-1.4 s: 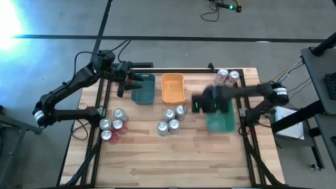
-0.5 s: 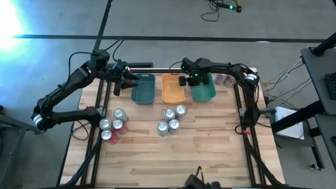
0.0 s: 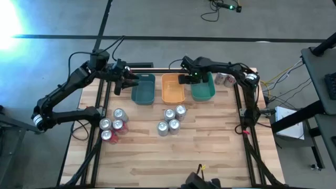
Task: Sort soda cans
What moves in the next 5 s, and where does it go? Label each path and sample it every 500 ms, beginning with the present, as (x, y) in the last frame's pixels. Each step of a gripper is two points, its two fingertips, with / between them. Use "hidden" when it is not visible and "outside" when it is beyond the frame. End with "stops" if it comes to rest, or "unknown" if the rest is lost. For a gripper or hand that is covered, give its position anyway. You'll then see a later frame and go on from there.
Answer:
right gripper: (190, 82)/(193, 82) (190, 82)/(194, 81) (191, 81)/(195, 80) (191, 81)/(196, 79) (192, 83)/(197, 81) (191, 82)/(196, 80) (193, 79)/(197, 77) (197, 77)/(199, 74) (198, 75)/(200, 71) (206, 70)/(213, 70) (216, 64)/(227, 68)

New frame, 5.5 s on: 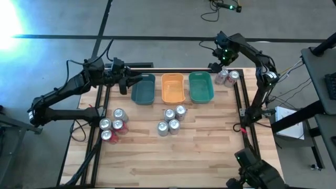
silver soda can: (221, 77) (221, 77) (218, 73) (215, 70) (211, 70) (205, 74) (200, 79) (197, 79) stops
left gripper: (142, 73)/(143, 79) (141, 73)/(142, 78) (141, 72)/(142, 78) (141, 71)/(142, 77) (140, 69)/(141, 75) (136, 66)/(138, 72) (133, 62)/(136, 68) (135, 62)/(137, 68) (136, 62)/(137, 69) (137, 62)/(139, 69) (143, 66)/(144, 73)
right gripper: (215, 67)/(228, 71) (215, 75)/(227, 78) (212, 71)/(224, 74) (210, 67)/(221, 71) (206, 67)/(217, 70) (200, 72)/(211, 74) (194, 77)/(205, 79) (192, 77)/(203, 79) (190, 77)/(203, 79) (200, 67)/(213, 70) (218, 63)/(231, 66)

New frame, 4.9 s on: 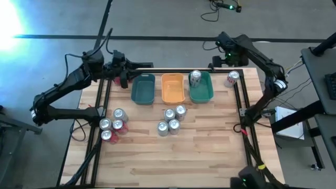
silver soda can: (232, 79) (232, 79) hidden hidden hidden hidden hidden hidden hidden hidden (209, 74)
left gripper: (141, 65)/(143, 72) (149, 70)/(150, 77) (151, 72)/(151, 79) (151, 73)/(151, 80) (152, 73)/(151, 80) (152, 74)/(150, 81) (151, 73)/(150, 80) (151, 73)/(150, 79) (149, 72)/(148, 78) (148, 71)/(146, 77) (148, 68)/(146, 76)
right gripper: (217, 61)/(230, 65) (222, 71)/(234, 71) (226, 84)/(230, 72) (227, 84)/(231, 72) (227, 84)/(232, 72) (228, 84)/(232, 73) (227, 83)/(232, 73) (227, 83)/(232, 73) (225, 81)/(229, 71) (215, 77)/(219, 67) (206, 78)/(211, 68)

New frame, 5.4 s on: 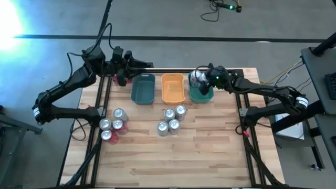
left gripper: (148, 64)/(146, 71) (147, 60)/(145, 67) (148, 61)/(146, 68) (148, 62)/(146, 69) (149, 64)/(147, 70) (149, 64)/(147, 70) (147, 64)/(146, 72) (146, 78)/(145, 85) (142, 87)/(139, 94) (136, 86)/(133, 94) (135, 84)/(132, 92)
right gripper: (201, 83)/(206, 73) (203, 86)/(209, 76) (205, 87)/(210, 76) (206, 88)/(212, 76) (208, 89)/(213, 76) (211, 87)/(215, 74) (212, 87)/(216, 74) (206, 94)/(209, 82) (193, 102)/(196, 89) (182, 109)/(186, 98) (178, 114)/(183, 104)

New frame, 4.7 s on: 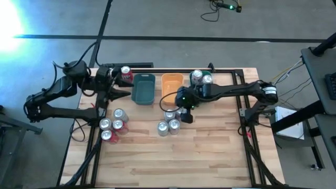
silver soda can: (181, 112) (181, 112) (182, 108) (184, 102) hidden hidden hidden hidden hidden hidden (197, 89)
left gripper: (134, 85)/(131, 93) (136, 83)/(133, 92) (137, 83)/(135, 91) (138, 82)/(135, 90) (137, 81)/(135, 89) (137, 81)/(135, 89) (136, 83)/(134, 91) (134, 86)/(131, 94) (132, 89)/(129, 98) (133, 91)/(130, 100) (134, 94)/(130, 102)
right gripper: (179, 113)/(183, 101) (178, 116)/(183, 105) (180, 112)/(185, 102) (187, 98)/(192, 89) (195, 88)/(199, 78) (195, 91)/(199, 81) (195, 93)/(199, 82) (195, 93)/(199, 81) (195, 93)/(199, 81) (186, 109)/(189, 97) (178, 125)/(178, 112)

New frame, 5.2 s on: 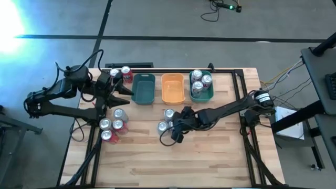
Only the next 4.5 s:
silver soda can: (174, 127) (174, 126) (185, 115) (206, 92) hidden hidden hidden hidden hidden hidden
left gripper: (134, 94)/(130, 102) (134, 94)/(130, 102) (135, 94)/(131, 102) (140, 92)/(135, 100) (140, 92)/(136, 100) (141, 92)/(137, 100) (141, 90)/(138, 98) (140, 88)/(138, 96) stops
right gripper: (175, 131)/(174, 119) (174, 130)/(173, 120) (186, 120)/(185, 109) (205, 98)/(206, 87) (204, 98)/(206, 87) (204, 98)/(205, 88) (203, 98)/(205, 87) (203, 97)/(206, 85) (201, 96)/(204, 85) (198, 98)/(201, 87)

